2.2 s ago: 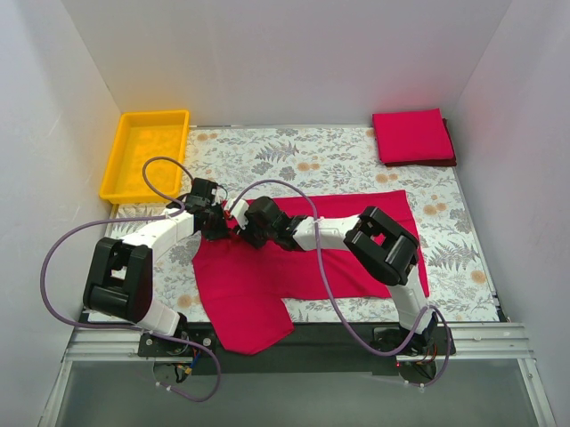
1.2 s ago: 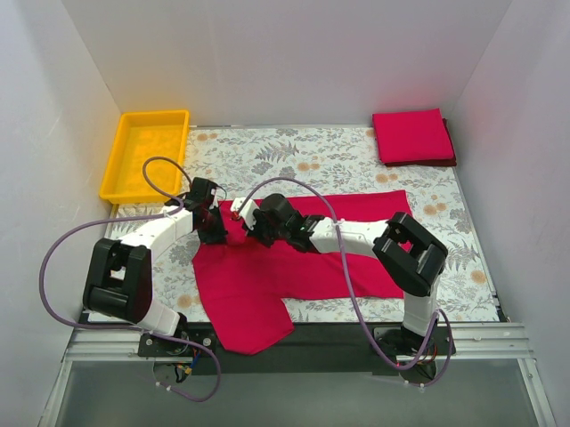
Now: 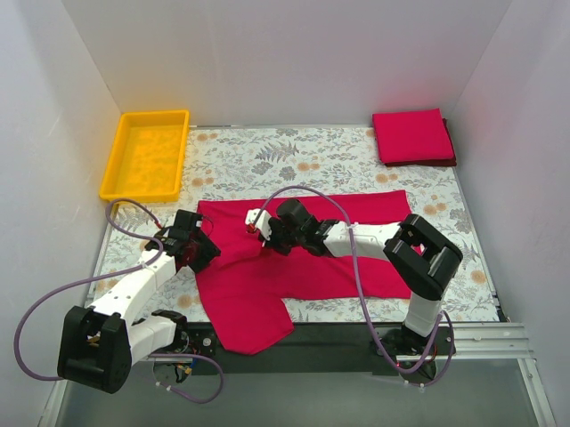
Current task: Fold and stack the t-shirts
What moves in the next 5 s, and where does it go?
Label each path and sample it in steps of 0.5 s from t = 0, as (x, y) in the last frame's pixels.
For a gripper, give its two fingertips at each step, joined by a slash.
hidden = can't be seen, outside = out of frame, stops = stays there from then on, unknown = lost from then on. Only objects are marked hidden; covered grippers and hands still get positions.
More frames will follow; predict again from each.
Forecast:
robot's left gripper: (209, 263)/(218, 254) (208, 259)/(217, 251) (212, 263)/(221, 254) (215, 267)/(222, 260) (218, 267)/(222, 264) (219, 266)/(220, 264) (218, 264)/(220, 263) (216, 257)/(217, 256) (213, 258)/(215, 257) (214, 258)/(216, 257) (214, 268)/(217, 266)
robot's right gripper: (265, 246)/(265, 246) (272, 257)/(273, 252) (280, 242)/(285, 236) (276, 247)/(284, 246) (271, 253)/(278, 254) (266, 251)/(273, 252) (264, 250)/(270, 252) (269, 250)/(269, 250) (272, 250)/(272, 250) (271, 249)/(271, 249) (275, 250)/(276, 250)

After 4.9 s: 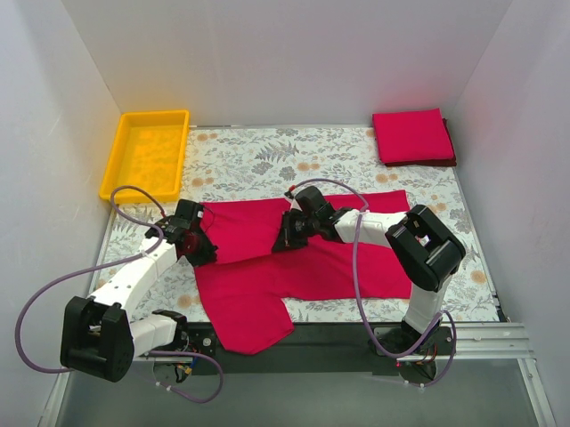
red t-shirt: (299, 260) (299, 260) (299, 260) (299, 248) (298, 233) stops
robot's left gripper: (214, 260)/(216, 259) (203, 259)/(218, 247) (209, 210)/(213, 207) (209, 194)/(212, 191) (202, 188)/(216, 176) (189, 238)/(206, 223) (197, 269)/(207, 261) (199, 274)/(208, 267) (205, 271)/(206, 269) stops
robot's right gripper: (273, 249)/(273, 249) (299, 227)/(304, 227) (375, 192)/(378, 193) (388, 187)/(391, 189) (393, 178)/(399, 182) (380, 209)/(395, 213) (381, 236)/(398, 239) (383, 238)/(400, 241) (398, 253)/(415, 258) (411, 261)/(425, 269) (414, 263)/(424, 270)

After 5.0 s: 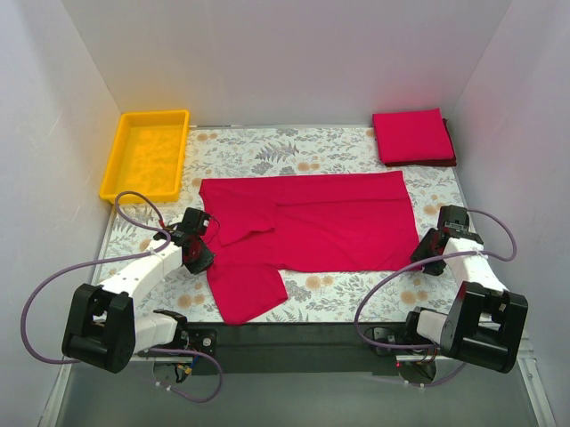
red t-shirt: (298, 234) (298, 234) (298, 234) (297, 228) (297, 218) (297, 214) stops
robot's left gripper: (207, 268)/(208, 266) (207, 267)/(208, 266) (205, 267)/(207, 265) (198, 252)/(200, 250) (197, 228)/(199, 226) (197, 227)/(199, 225) (197, 227)/(199, 226) (198, 229)/(200, 227) (198, 228)/(200, 227) (198, 217)/(199, 215) (199, 216)/(201, 214)
robot's right gripper: (414, 263)/(424, 270) (415, 266)/(421, 270) (418, 267)/(418, 267) (422, 244)/(422, 244) (422, 225)/(422, 225) (419, 209)/(419, 209) (415, 205)/(415, 205) stops

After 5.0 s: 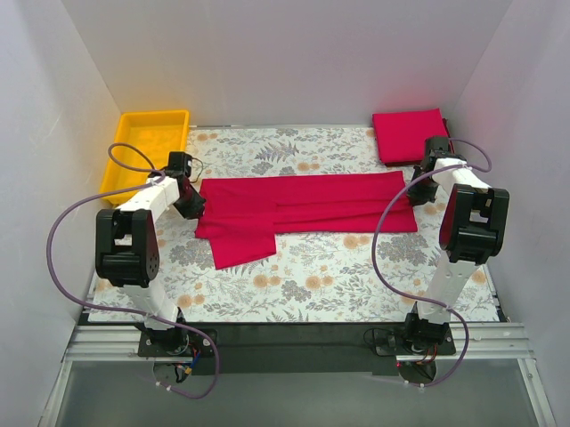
robot's left gripper: (199, 217)/(200, 216) (191, 214)/(205, 204) (200, 225)/(224, 211) (210, 265)/(226, 253) (214, 267)/(227, 258) (222, 263)/(224, 262) (225, 215)/(227, 214) (229, 183)/(231, 182) (225, 181)/(227, 180) stops
robot's right gripper: (412, 205)/(412, 205) (409, 200)/(421, 205) (356, 208)/(373, 210) (286, 249)/(300, 246) (267, 249)/(281, 246) (271, 248)/(271, 248) (269, 221)/(269, 221) (273, 193)/(273, 193) (274, 186)/(274, 186) (273, 185)/(274, 185) (274, 196)/(274, 196)

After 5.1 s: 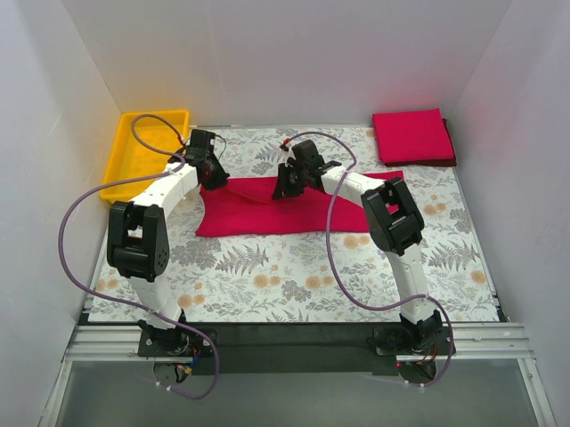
robot's left gripper: (223, 185)/(225, 183) (218, 191)/(220, 190) (217, 204)/(220, 202) (211, 188)/(218, 183) (222, 194)/(224, 193) (210, 191)/(222, 183) (207, 220)/(215, 213) (207, 231)/(210, 227) (204, 230)/(206, 226) (198, 215)/(204, 208) (195, 217)/(202, 209)
robot's right gripper: (274, 197)/(274, 197) (272, 199)/(273, 199) (272, 203)/(275, 203) (270, 193)/(275, 193) (267, 196)/(271, 197) (296, 190)/(300, 190) (374, 206)/(379, 209) (386, 219)/(389, 222) (400, 227)/(403, 231) (394, 195)/(397, 198) (398, 198)/(401, 202)

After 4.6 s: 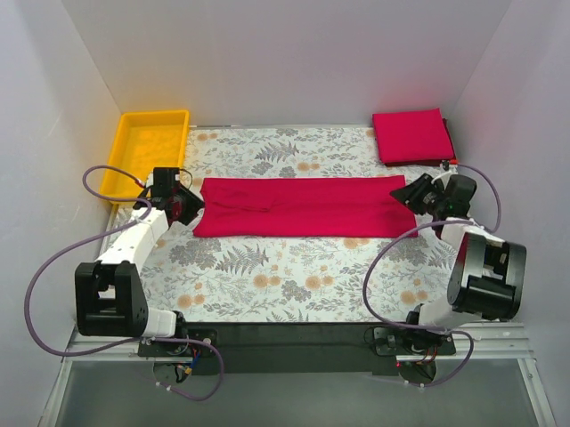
red t-shirt: (308, 207) (308, 207) (308, 207) (308, 207) (305, 219) (294, 243) (281, 240) (280, 231) (280, 231) (279, 230) (278, 225)
robot's left gripper: (197, 214)/(203, 206) (195, 219)/(202, 210) (203, 220)/(217, 209) (224, 211)/(237, 203) (226, 204)/(239, 198) (233, 177)/(247, 174) (242, 160)/(256, 160) (236, 155)/(259, 152) (242, 156)/(264, 149) (256, 204)/(272, 200) (259, 190)/(273, 187)
robot's right gripper: (392, 192)/(396, 195) (400, 198)/(402, 201) (377, 187)/(383, 189) (356, 226)/(363, 226) (345, 241)/(353, 239) (279, 306)/(285, 300) (252, 295)/(259, 288) (287, 275)/(298, 267) (332, 278)/(343, 274) (337, 285)/(348, 281) (334, 283)/(344, 280)

